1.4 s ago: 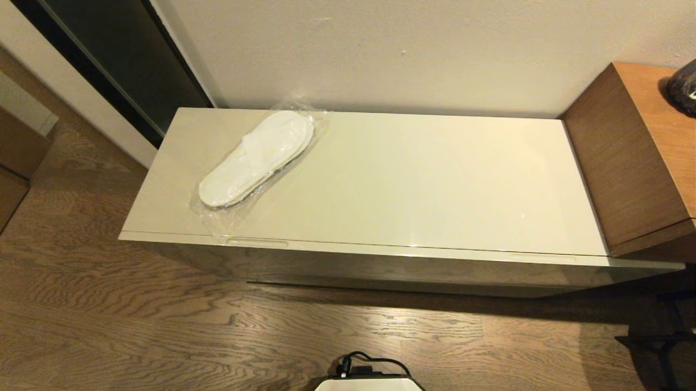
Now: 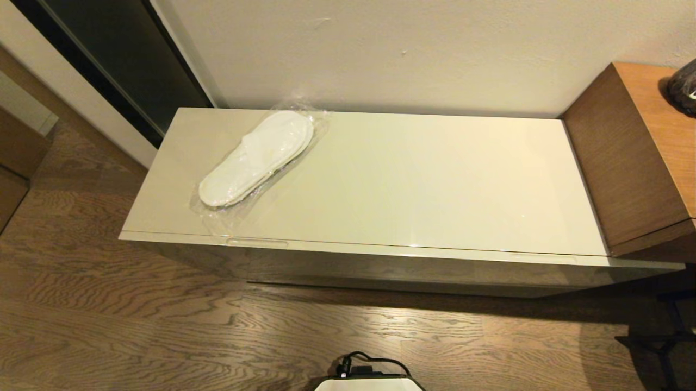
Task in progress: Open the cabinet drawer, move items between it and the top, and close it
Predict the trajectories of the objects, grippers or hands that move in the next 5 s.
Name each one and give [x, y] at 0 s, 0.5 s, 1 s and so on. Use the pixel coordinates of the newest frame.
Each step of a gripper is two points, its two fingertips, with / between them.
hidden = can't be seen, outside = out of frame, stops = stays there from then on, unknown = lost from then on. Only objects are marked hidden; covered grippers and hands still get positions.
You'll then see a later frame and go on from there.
robot's left gripper: outside [68, 345]/[71, 345] [178, 273]/[180, 273] [220, 261]/[222, 261] [239, 246]/[241, 246] [248, 247]/[250, 247] [251, 243]/[253, 243] [252, 255]/[254, 255] [237, 307]/[239, 307] [239, 271]/[242, 271] [256, 243]/[258, 243]

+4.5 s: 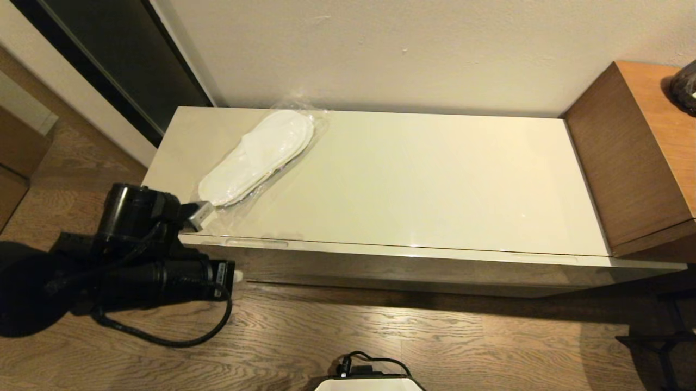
cream cabinet drawer: [396, 265] [396, 265] [395, 271] [393, 281] [391, 302] [389, 323] stops
robot's left gripper: [238, 277]/[240, 277] [255, 243]/[257, 243] [258, 252]/[260, 252] [252, 299]/[254, 299] [236, 329]/[238, 329] [175, 308]/[178, 307] [192, 237]/[199, 235] [194, 193]/[232, 200] [210, 165]/[253, 189] [225, 171]/[265, 206] [233, 164]/[271, 200]

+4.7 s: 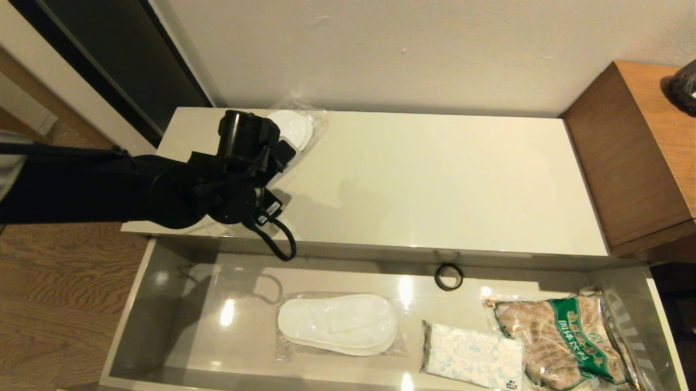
white slippers in plastic wrap: [258, 160] [258, 160] [251, 151] [247, 146] [242, 141] [220, 269] [252, 323] [273, 322] [290, 321] [287, 319] [296, 321]
robot's left gripper: [232, 172]/[272, 208] [231, 156]/[267, 191] [228, 149]/[249, 173] [236, 165]/[239, 168] [226, 159]/[230, 162] [208, 284]/[212, 288] [212, 337]/[213, 344] [247, 331]/[247, 338] [263, 326]/[264, 332] [265, 310]/[269, 339] [238, 264]/[259, 311]

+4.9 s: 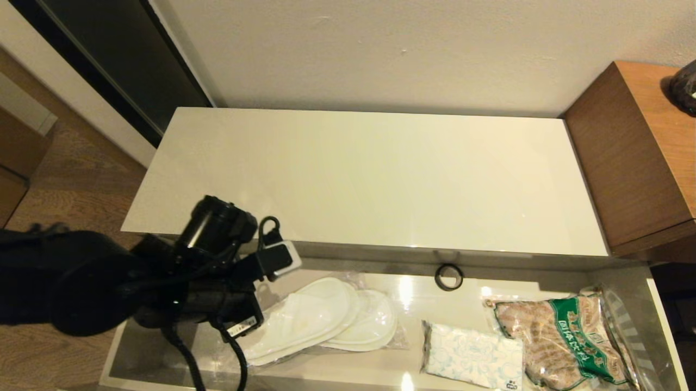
robot's left gripper: [247, 272]/[265, 317] [85, 271]/[112, 285] outside outside outside outside outside stops
robot's right gripper: outside outside outside outside outside outside outside outside outside outside [651, 365]/[651, 363]

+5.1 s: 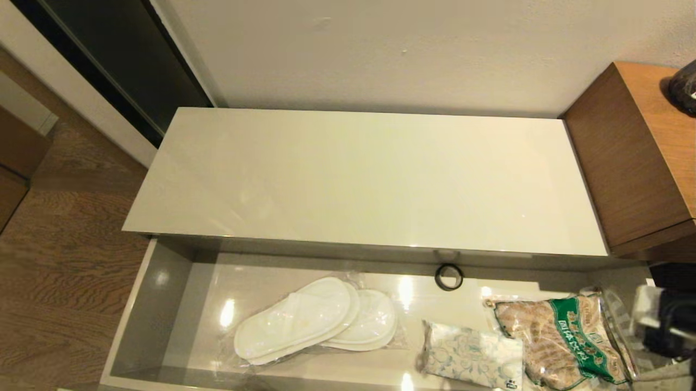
robot's right gripper: [636, 390]/[636, 389] [546, 380]/[547, 378] [522, 388]/[522, 386] outside outside [513, 368]/[514, 366] [507, 339]/[508, 338] [504, 330]/[504, 329] [492, 326]/[493, 324] [491, 329]/[491, 328] [492, 336]/[492, 335]

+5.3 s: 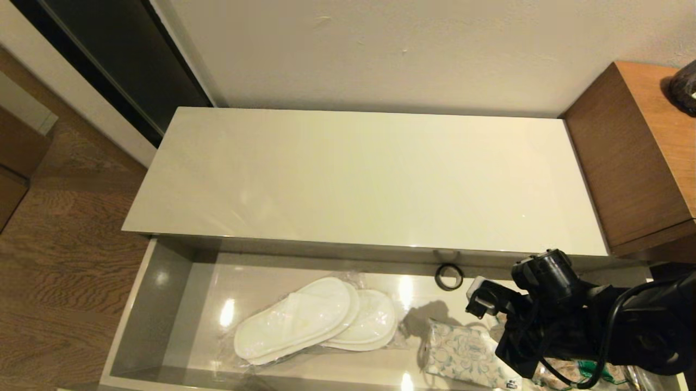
robot's right gripper: [490, 337]/[490, 335] [482, 355]/[491, 329] [480, 368]/[493, 324] [478, 372]/[493, 321] [481, 380]/[492, 324] [471, 373]/[481, 319] [472, 378]/[479, 323] [464, 374]/[471, 320] [453, 368]/[462, 317] [448, 368]/[457, 319] [445, 369]/[454, 320]

